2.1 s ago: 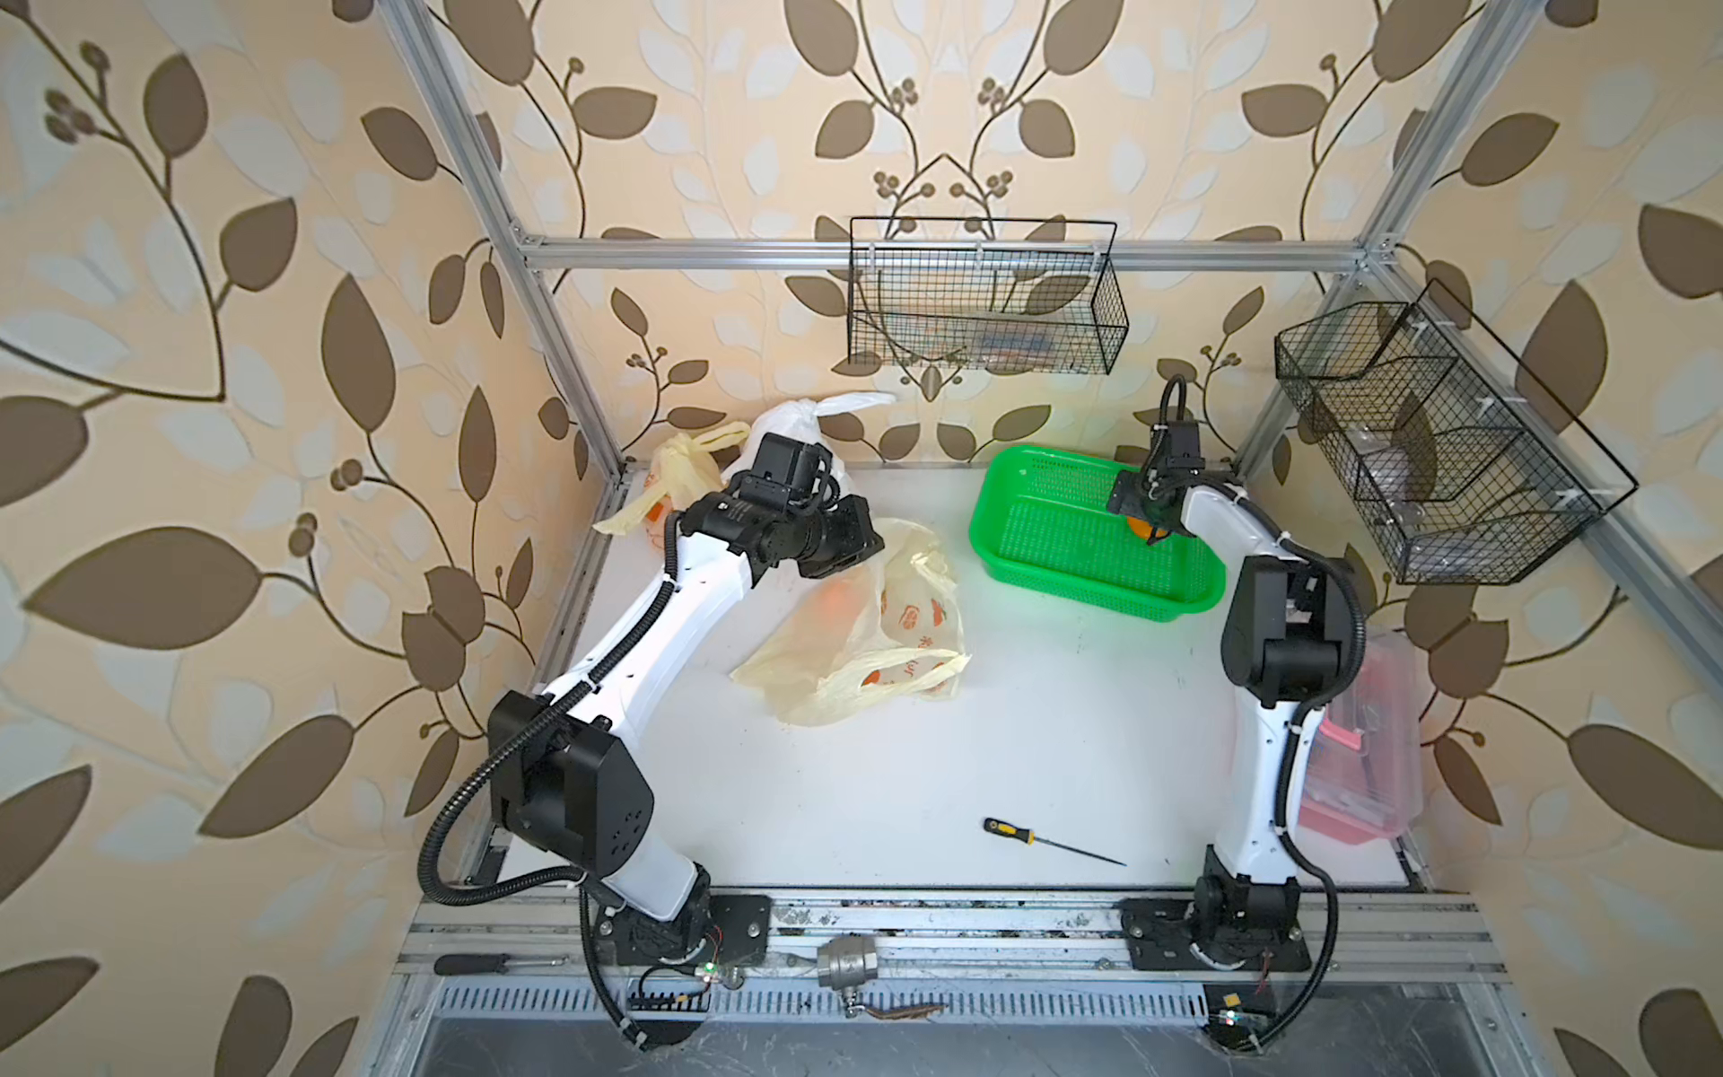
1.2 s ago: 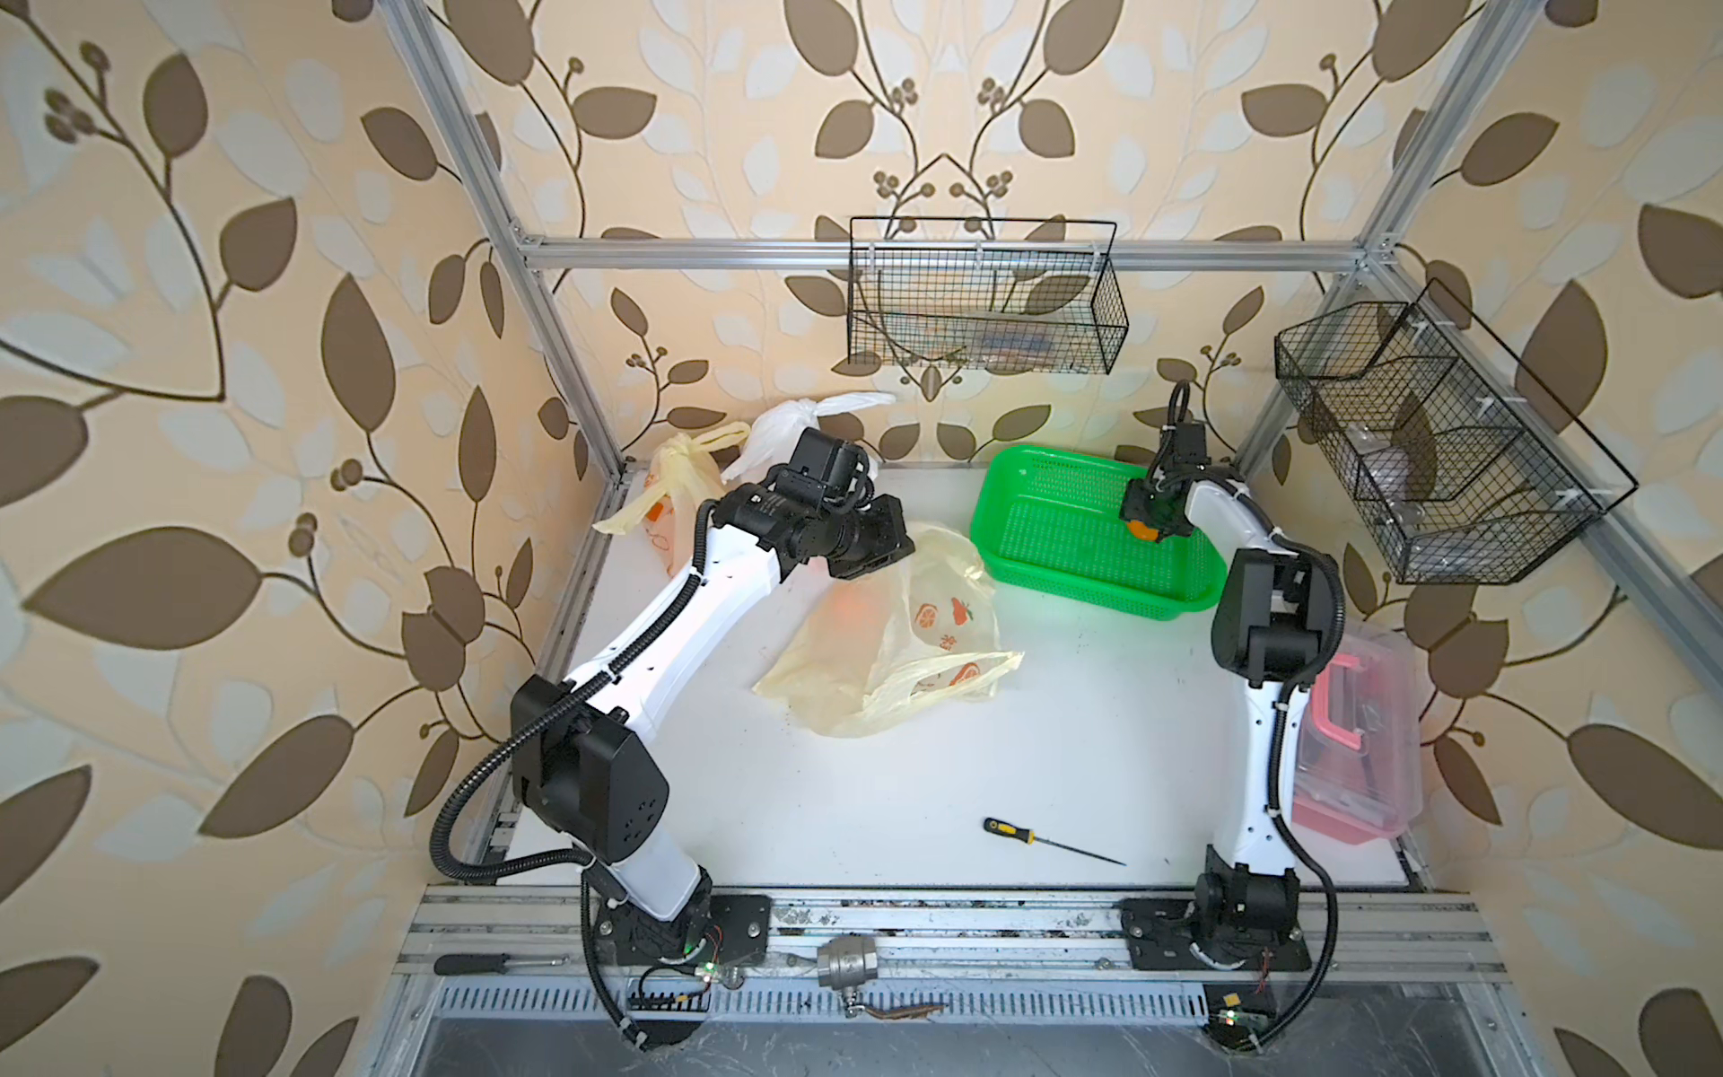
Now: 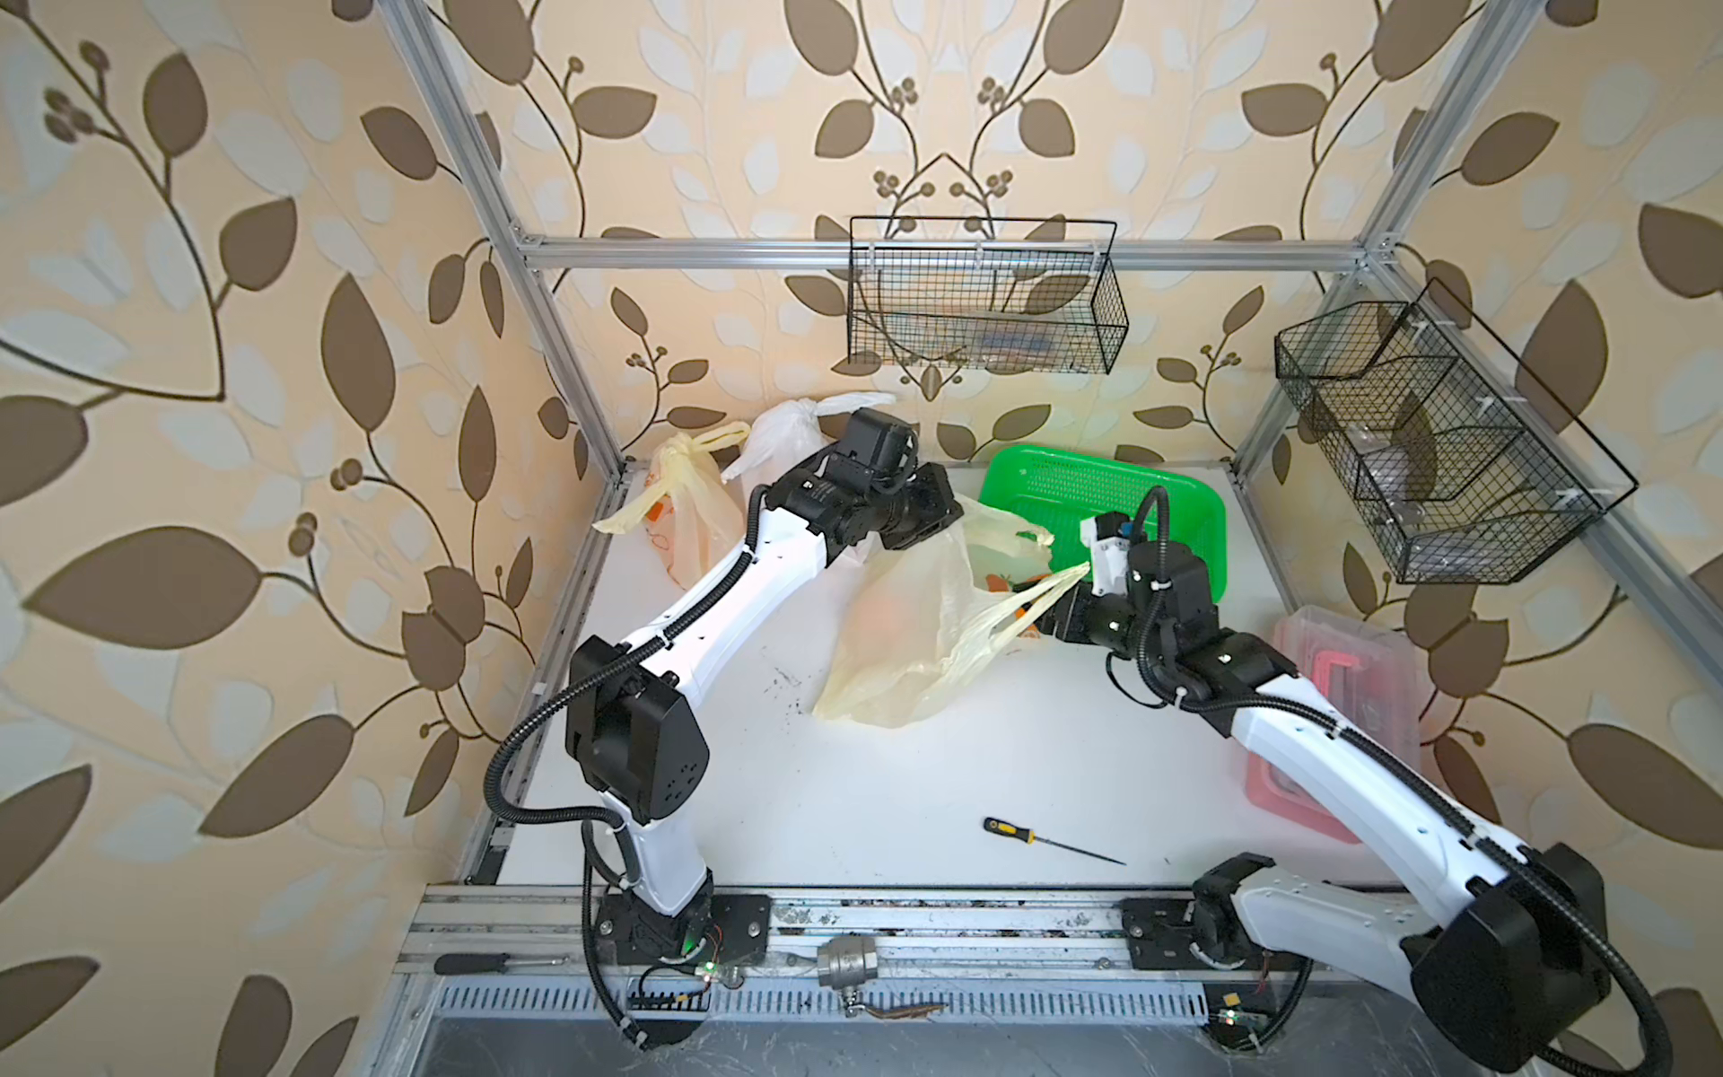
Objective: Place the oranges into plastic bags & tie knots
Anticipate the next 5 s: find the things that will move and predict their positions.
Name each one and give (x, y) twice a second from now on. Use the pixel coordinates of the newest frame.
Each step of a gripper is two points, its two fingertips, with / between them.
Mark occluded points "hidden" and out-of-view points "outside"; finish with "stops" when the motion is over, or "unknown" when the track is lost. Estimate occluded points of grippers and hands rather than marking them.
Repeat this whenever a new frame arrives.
orange fruit: (1042, 625) (979, 579) (977, 579) hidden hidden hidden hidden hidden hidden hidden hidden
pale yellow plastic bag with orange prints: (931, 619) (916, 620) (909, 613) (903, 609) (894, 603) (898, 611) stops
robot's left gripper: (960, 512)/(961, 512) (927, 531)/(928, 530) (907, 533)/(908, 532) (896, 538)/(898, 537) (862, 523)/(864, 522) (870, 532)/(871, 531) (878, 532)/(879, 532) (878, 532)/(879, 531) (878, 532)/(879, 532) (854, 525)/(891, 508) (950, 568)/(985, 569)
robot's right gripper: (1017, 591)/(1051, 596) (926, 574)/(974, 580) (1019, 567)/(1077, 562) (1114, 531)/(1170, 544) (1122, 573)/(1153, 576) (1064, 564)/(1121, 564) (1000, 598)/(1040, 582) (1005, 598)/(1028, 578) (993, 573)/(996, 570) (1003, 560)/(1004, 560) (1006, 558)/(1007, 558)

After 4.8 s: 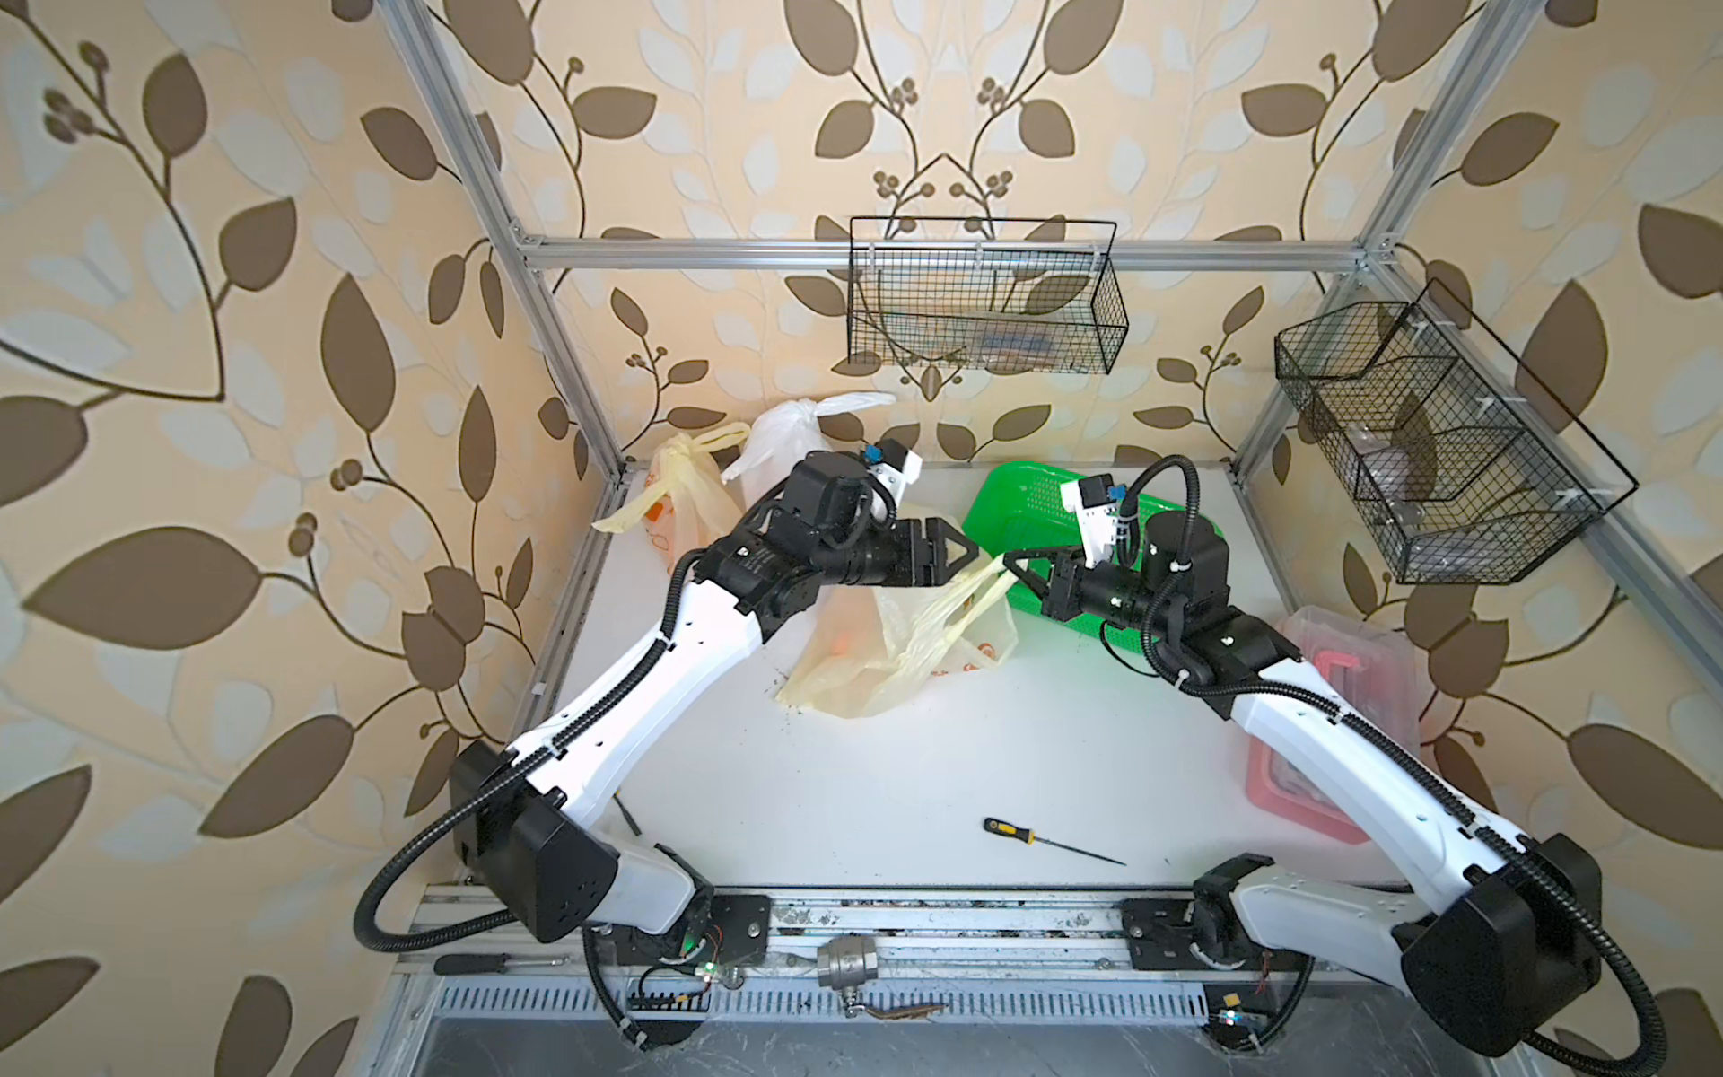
pale yellow plastic bag with orange prints: (899, 619) (899, 622) (895, 620) (896, 625) (896, 630) (899, 630) (924, 637) (964, 684) (939, 672) (928, 670) (923, 676)
robot's left gripper: (930, 551)/(972, 548) (953, 578)/(968, 580) (931, 552)/(988, 575) (934, 533)/(994, 576) (959, 547)/(997, 590) (968, 562)/(970, 564) (981, 561)/(983, 563) (964, 559)/(965, 561) (961, 567)/(962, 568) (961, 570)/(962, 571) (943, 546)/(966, 599)
robot's right gripper: (1006, 558)/(1007, 558) (1006, 558)/(1007, 558) (1004, 539)/(1005, 539) (993, 536)/(994, 535) (986, 538)/(987, 538) (993, 525)/(1009, 527) (1062, 514)/(1124, 493) (1004, 606)/(1035, 539) (970, 607)/(989, 535) (958, 589)/(961, 562) (960, 579)/(960, 577)

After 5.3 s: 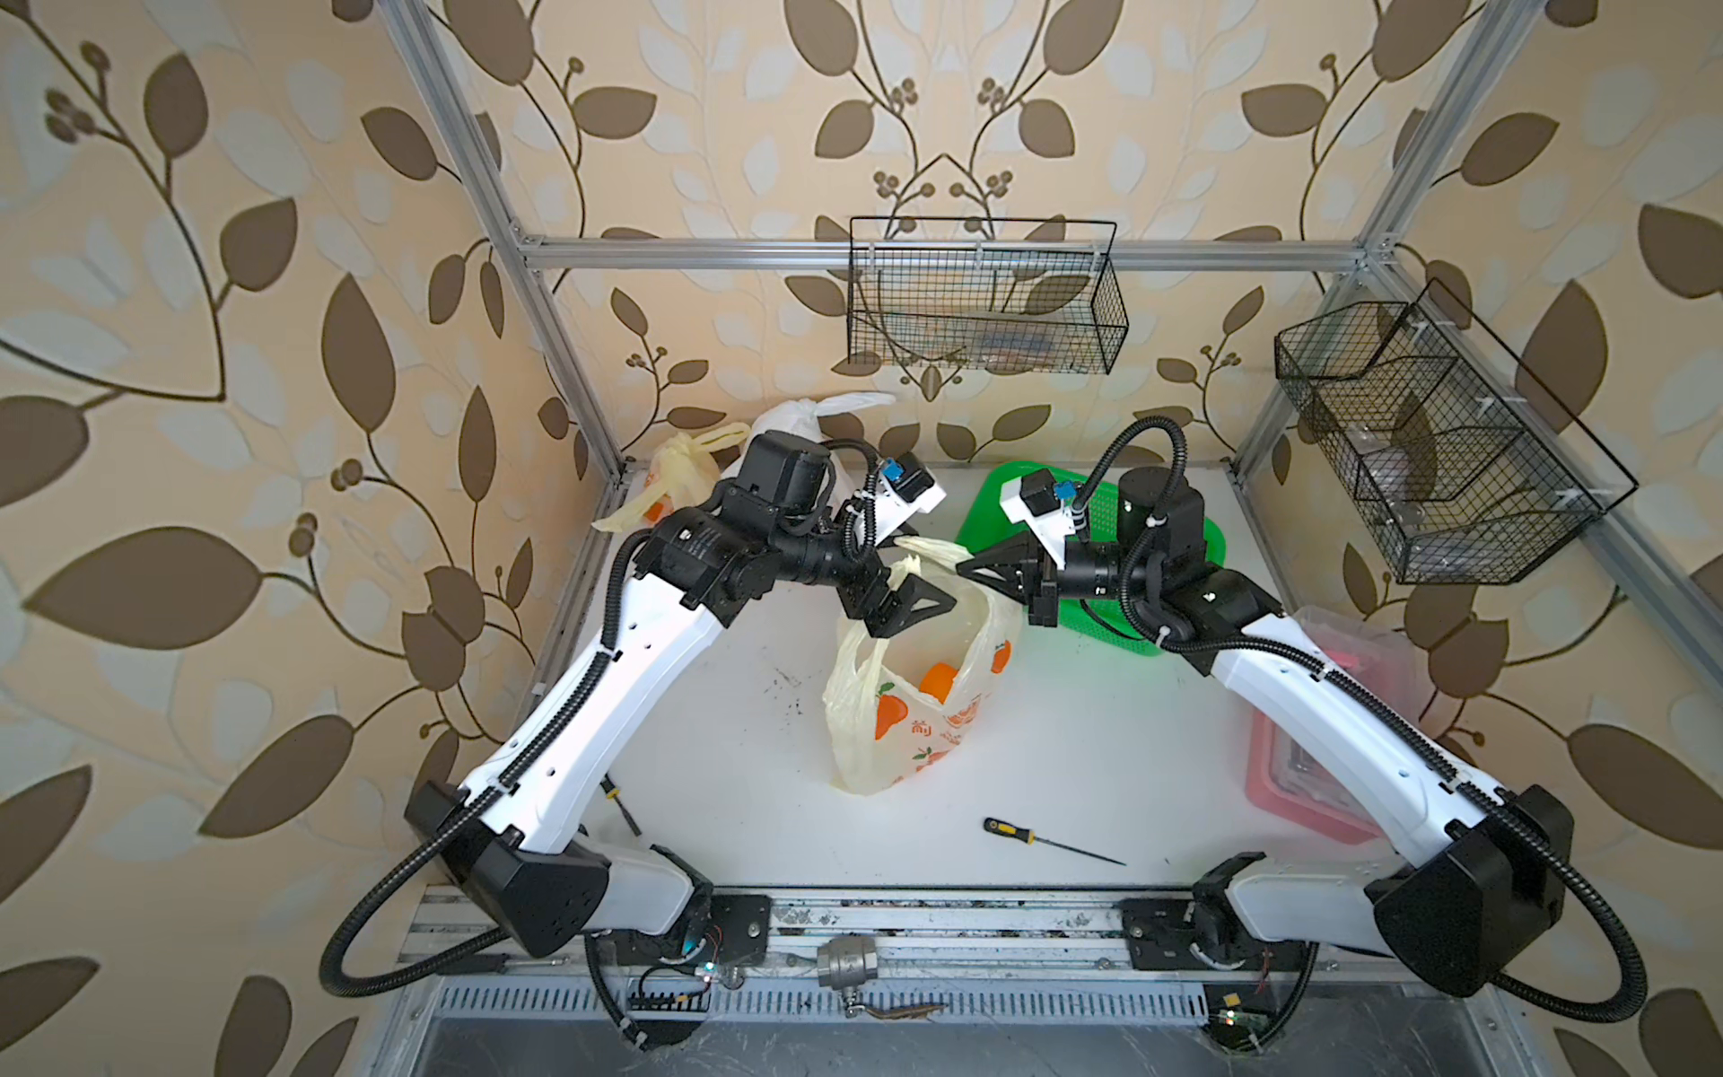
orange fruit: (940, 684) (940, 681) hidden hidden hidden hidden hidden hidden hidden (980, 665) (983, 662)
pale yellow plastic bag with orange prints: (918, 676) (918, 676) (940, 653) (963, 631) (965, 628) (961, 633) (961, 631) (961, 634) (961, 640) stops
robot's left gripper: (918, 541)/(952, 605) (860, 554)/(909, 618) (870, 556)/(884, 569) (921, 514)/(922, 515) (929, 510)/(947, 542) (916, 498)/(947, 550) (937, 500)/(961, 539) (954, 510)/(968, 542) (952, 522)/(968, 557) (949, 525)/(968, 559) (961, 541)/(961, 542)
robot's right gripper: (958, 568)/(958, 566) (958, 562)/(959, 560) (969, 554)/(969, 552) (1027, 553)/(1028, 551) (1019, 581)/(1021, 579) (1019, 553)/(1021, 552) (1015, 551)/(1016, 550) (1003, 544)/(1004, 543) (985, 554)/(986, 552) (967, 568)/(967, 566) (974, 574)/(990, 547)

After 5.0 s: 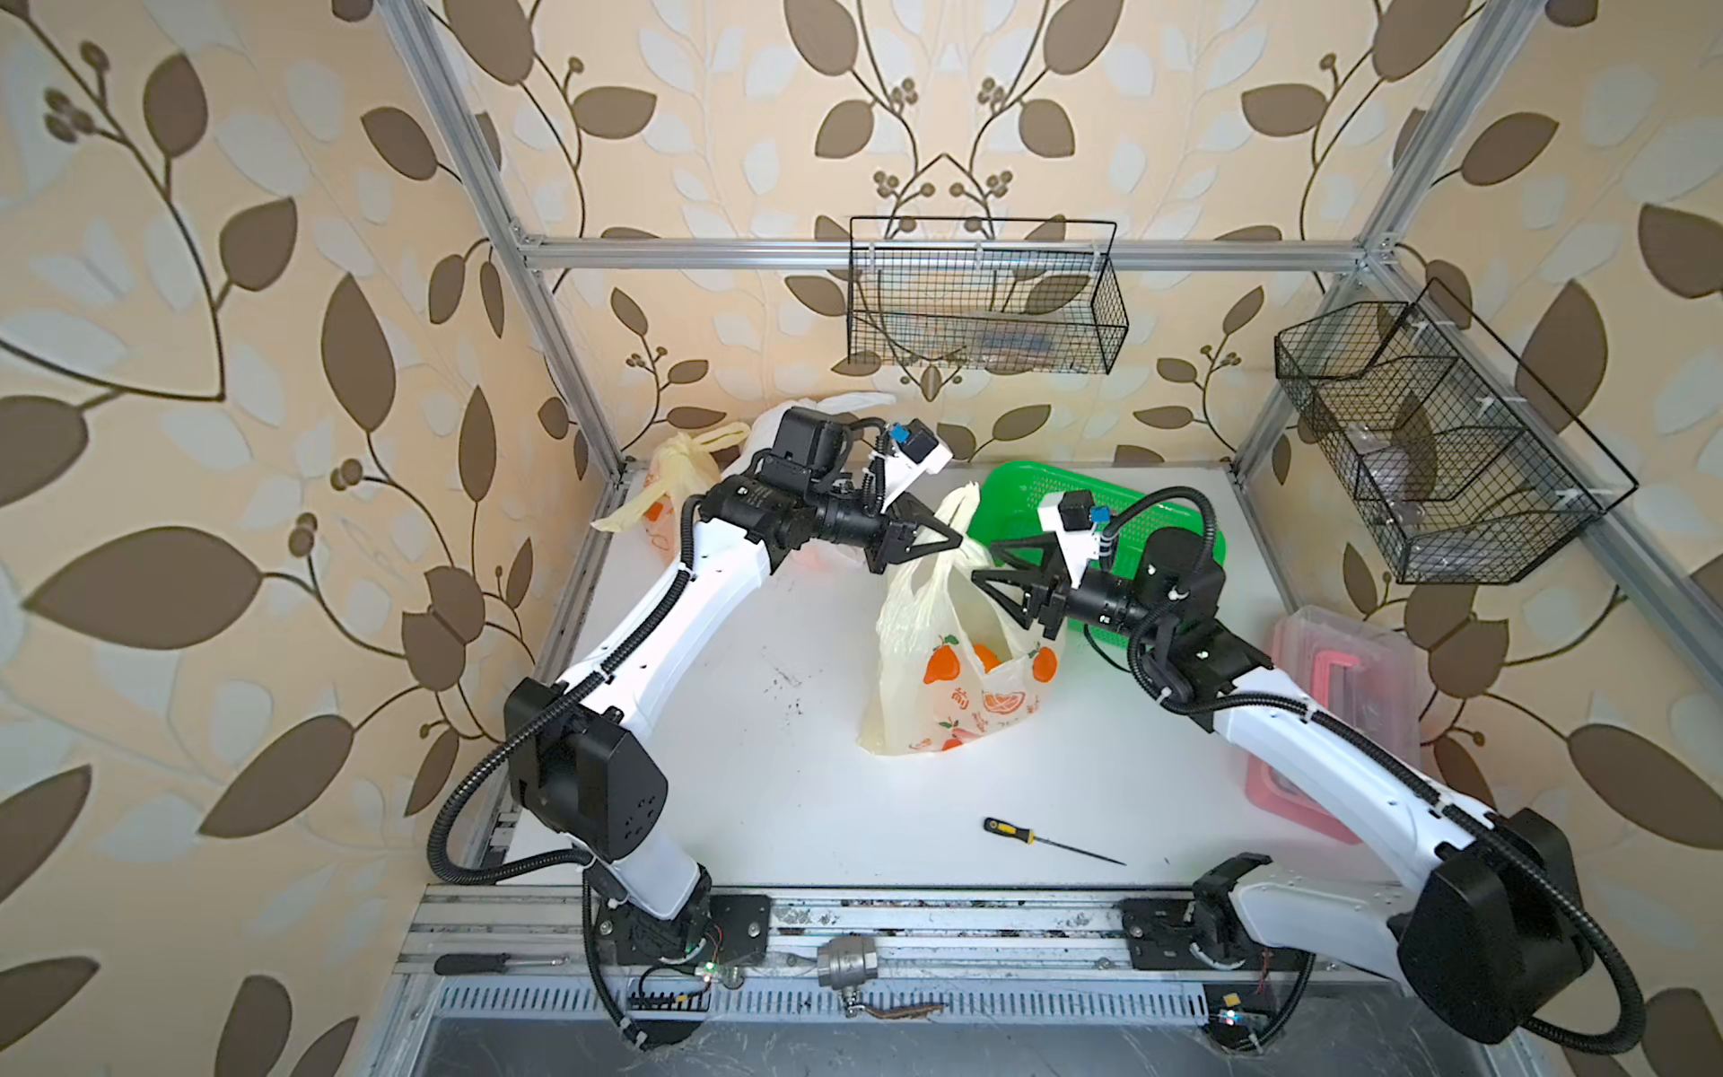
robot's left gripper: (961, 541)/(961, 542) (959, 558)/(960, 559) (959, 538)/(959, 540) (956, 562)/(956, 564) (955, 564)/(955, 566) (955, 565)/(955, 567) (954, 566)/(954, 568) (953, 568)/(953, 569) stops
robot's right gripper: (974, 574)/(990, 547) (988, 543)/(1019, 468) (1021, 517)/(1033, 455) (989, 532)/(978, 479) (977, 543)/(964, 504) (975, 554)/(960, 515) (969, 550)/(955, 514) (961, 536)/(960, 533) (970, 543)/(969, 540) (970, 562)/(970, 559) (970, 562)/(970, 559)

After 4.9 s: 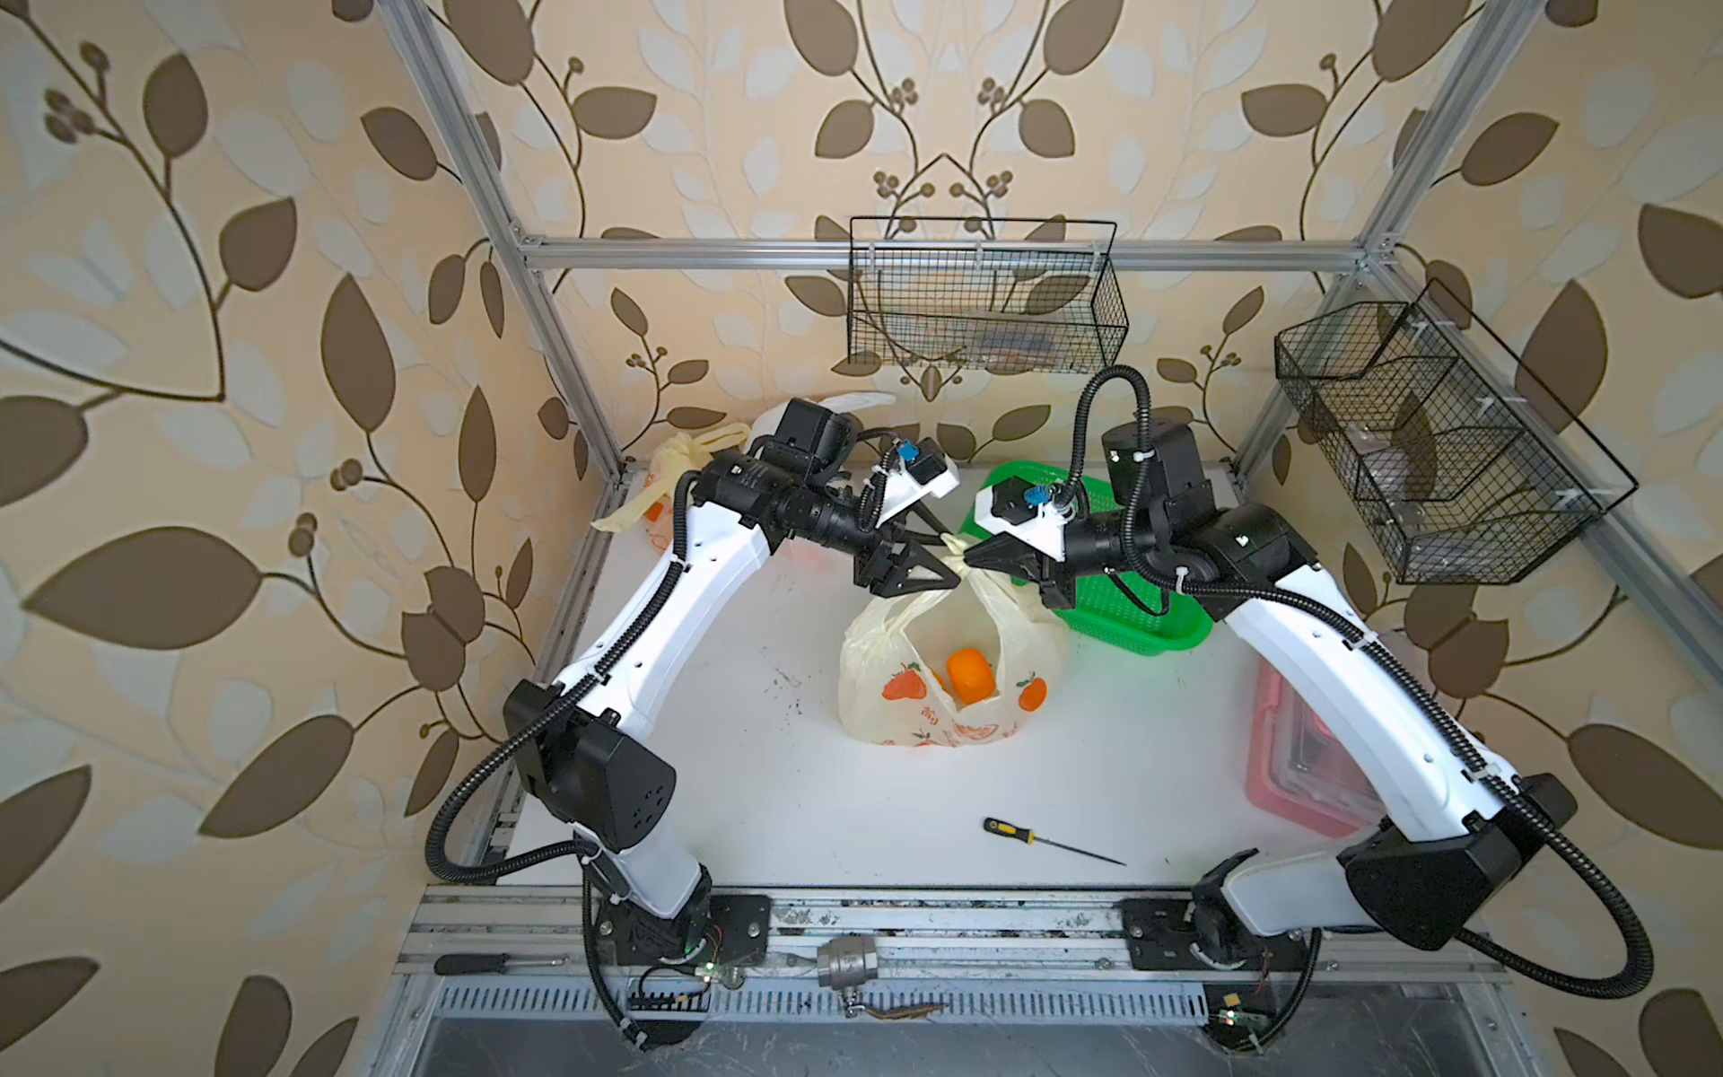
robot's right gripper: (967, 560)/(967, 558) (982, 563)/(982, 561) (984, 569)/(984, 567) (981, 570)/(981, 568) (981, 570)/(982, 568) (983, 571)/(983, 569) (988, 570)/(989, 567) (989, 570)/(989, 567) (989, 570)/(989, 567) (991, 604)/(1017, 534) (985, 624)/(1017, 551)

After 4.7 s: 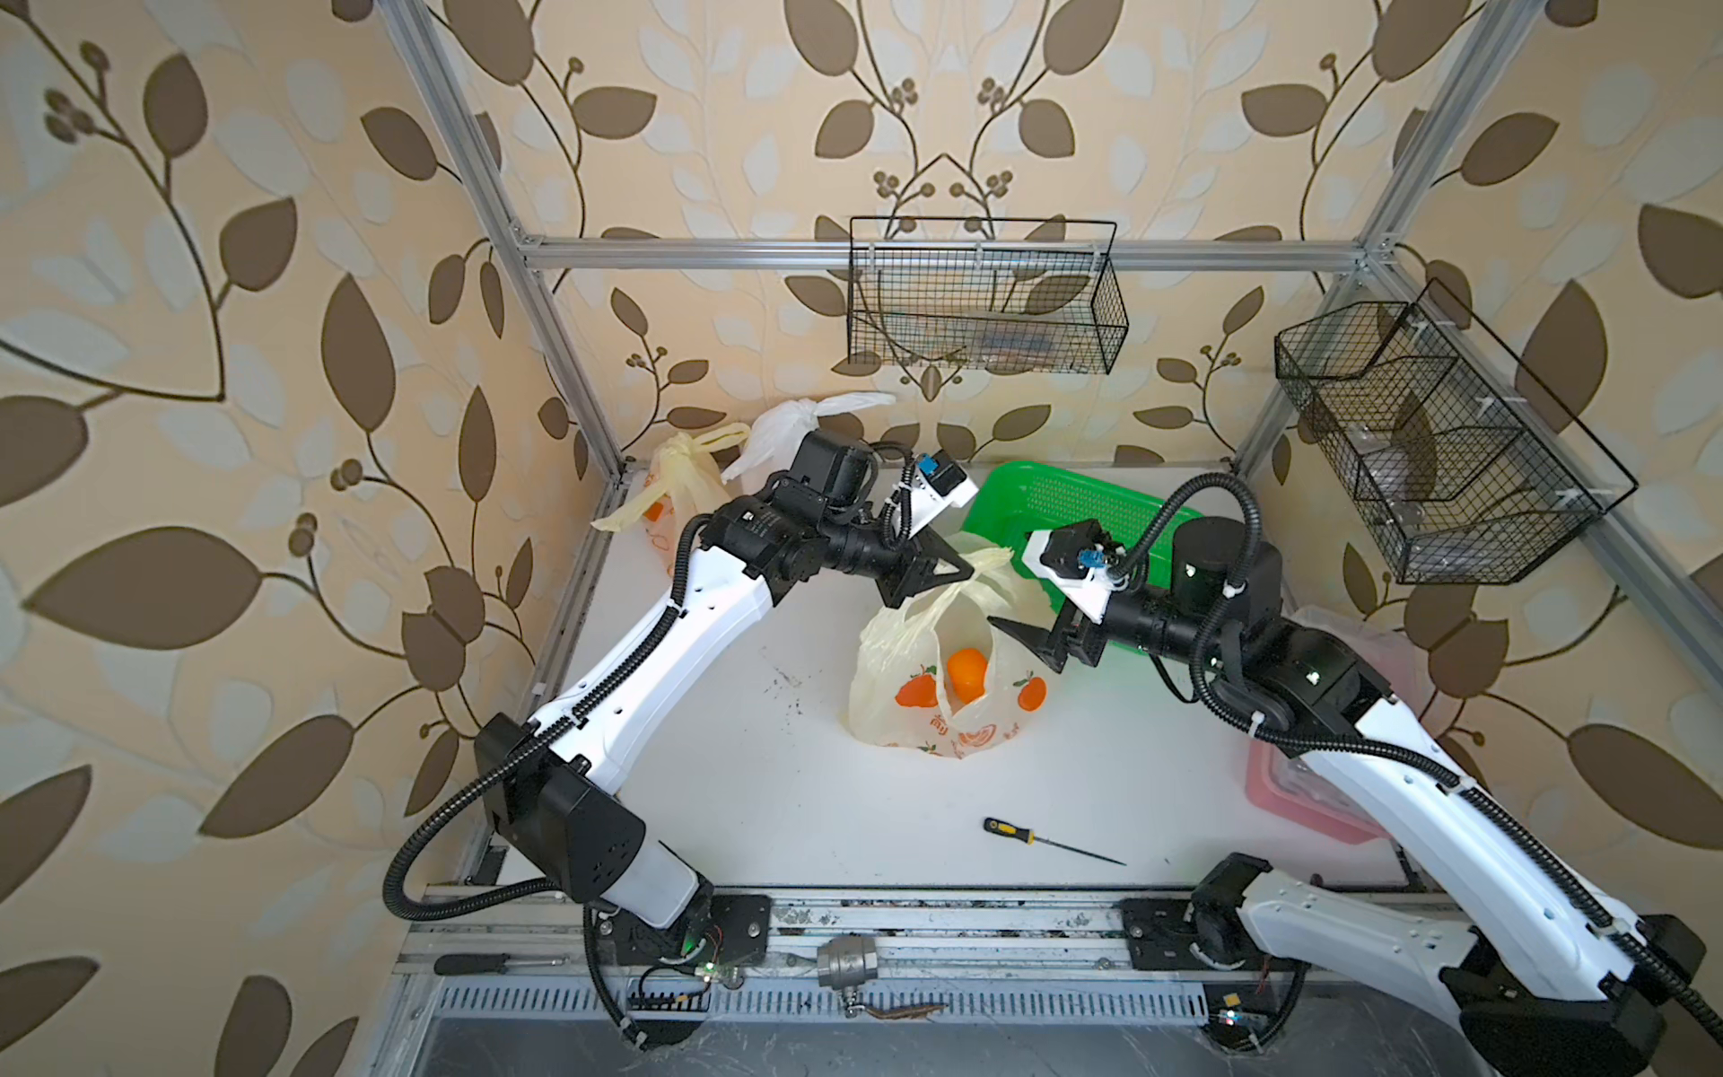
pale yellow plastic bag with orange prints: (950, 657) (950, 654) (951, 652) (953, 654) (951, 659) (950, 658) (959, 648) (961, 651) (969, 647) (980, 642) (988, 638)
robot's left gripper: (970, 573)/(971, 574) (961, 561)/(962, 562) (963, 561)/(964, 562) (966, 564)/(967, 565) (965, 571)/(966, 572) (958, 572)/(963, 578) (903, 555)/(936, 585) (978, 590)/(1011, 637) (1001, 589)/(1026, 620) (954, 577)/(996, 616) (973, 595)/(1004, 635)
robot's right gripper: (990, 618)/(1025, 541) (974, 612)/(1006, 548) (963, 603)/(990, 541) (953, 591)/(978, 532) (947, 571)/(964, 530) (949, 566)/(950, 563) (975, 558)/(976, 556) (987, 572)/(989, 571) (998, 580)/(999, 579) (1001, 585)/(1002, 584) (1000, 596)/(1001, 595)

